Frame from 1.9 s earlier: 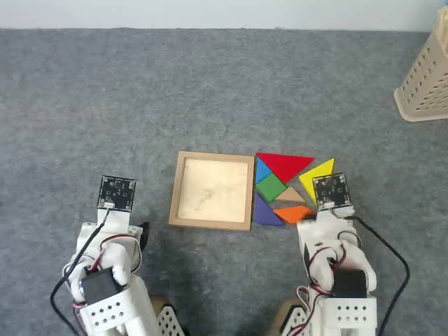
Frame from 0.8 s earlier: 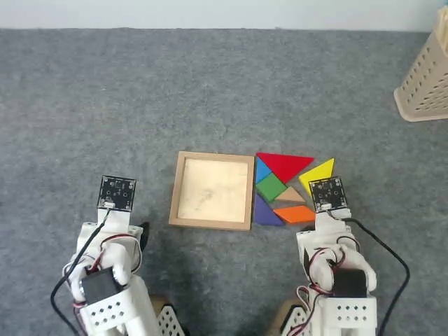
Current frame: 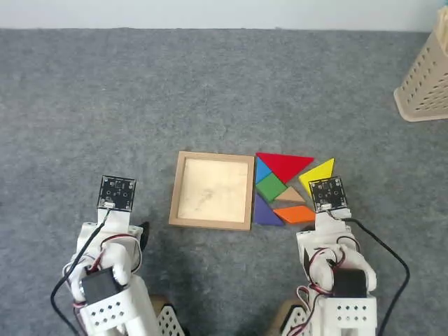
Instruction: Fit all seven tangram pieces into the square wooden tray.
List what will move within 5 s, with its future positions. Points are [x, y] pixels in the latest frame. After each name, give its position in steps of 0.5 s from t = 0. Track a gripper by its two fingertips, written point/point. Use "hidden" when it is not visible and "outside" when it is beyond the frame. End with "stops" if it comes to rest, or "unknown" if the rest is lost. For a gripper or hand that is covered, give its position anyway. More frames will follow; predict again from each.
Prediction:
right gripper: [315, 228]/[321, 228] [315, 228]/[321, 228] [318, 204]/[326, 204] [313, 172]/[327, 170] [306, 167]/[331, 164] [302, 172]/[333, 169] [305, 171]/[335, 169] [300, 178]/[329, 175] [301, 177]/[327, 175] [304, 174]/[325, 173] [295, 171]/[311, 168]

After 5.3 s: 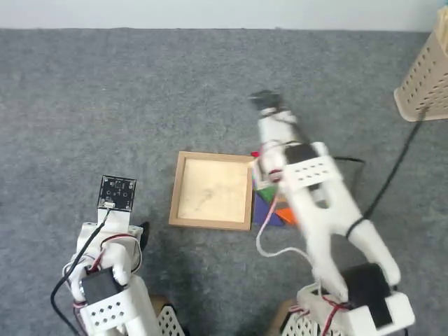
yellow triangle piece: hidden [305, 166] hidden hidden [313, 161] hidden hidden hidden [318, 161] [317, 164] [317, 167]
right gripper: [277, 168]/[290, 163] [244, 176]/[255, 168] [290, 171]/[308, 165] [289, 176]/[314, 166] [294, 172]/[320, 162] [297, 168]/[323, 159] [298, 159]/[325, 152] [301, 155]/[328, 148] [305, 150]/[331, 144] [304, 156]/[329, 148] [302, 165]/[327, 154]

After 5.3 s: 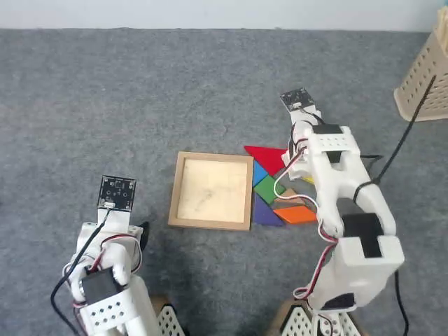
yellow triangle piece: [316, 169] [317, 168] [318, 169] [317, 173] [311, 175] [305, 166] [248, 168] [223, 173] [225, 178] [222, 184] [214, 195]
red triangle piece: [272, 158] [272, 158] [272, 158] [272, 156] [270, 149] stops
right gripper: [300, 170]/[325, 158] [300, 171]/[324, 157] [299, 170]/[322, 158] [302, 174]/[320, 164] [305, 173]/[315, 169] [301, 161]/[309, 158] [252, 169]/[257, 163] [230, 178]/[231, 170] [229, 179]/[230, 172] [229, 189]/[233, 177] [230, 195]/[239, 178]

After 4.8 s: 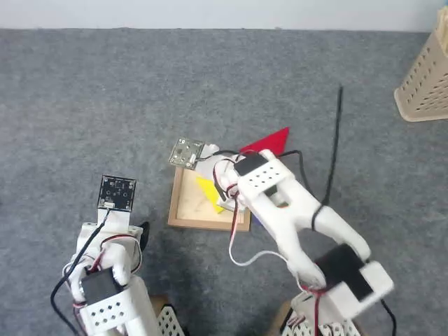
yellow triangle piece: [218, 189] [215, 181] [216, 171] stops
red triangle piece: [270, 147] [270, 147] hidden hidden [270, 147] [271, 149] [274, 151] [280, 156] stops
right gripper: [231, 199]/[237, 182] [233, 182]/[245, 169] [248, 161]/[262, 150] [259, 148]/[277, 145] [264, 141]/[287, 144] [263, 144]/[289, 147] [269, 143]/[296, 148] [278, 143]/[305, 150] [269, 150]/[296, 153] [268, 156]/[293, 160] [272, 162]/[288, 154]

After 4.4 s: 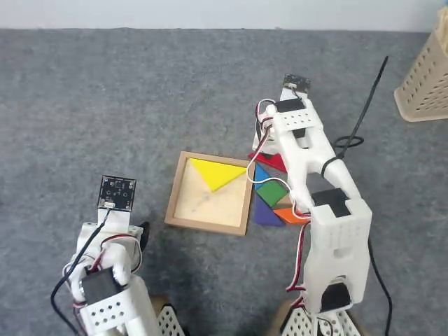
red triangle piece: [279, 157] [278, 157] [278, 156] [277, 156] [276, 156] [280, 161] [283, 165] [284, 166] [289, 162] [314, 165] [314, 165]
right gripper: [267, 155]/[294, 161] [271, 161]/[289, 155] [275, 167]/[284, 149] [277, 171]/[281, 144] [273, 167]/[286, 144] [280, 167]/[293, 145] [286, 172]/[298, 150] [290, 185]/[296, 161] [295, 176]/[304, 158] [310, 171]/[326, 158] [308, 173]/[326, 158]

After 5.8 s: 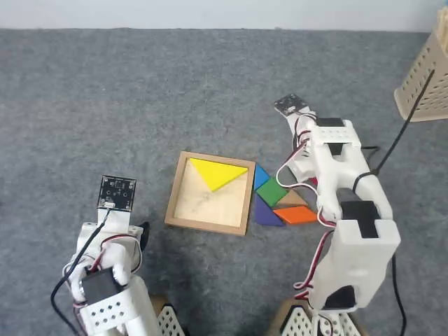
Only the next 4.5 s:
red triangle piece: [314, 165] [314, 164] [314, 164] [313, 163] [312, 161] [312, 161] [314, 162] hidden hidden [202, 188]
right gripper: [305, 176]/[326, 159] [301, 172]/[324, 158] [297, 167]/[322, 157] [295, 163]/[320, 156] [295, 159]/[320, 154] [296, 155]/[320, 152] [301, 154]/[321, 151] [272, 160]/[290, 154] [220, 175]/[236, 164] [197, 190]/[211, 178]

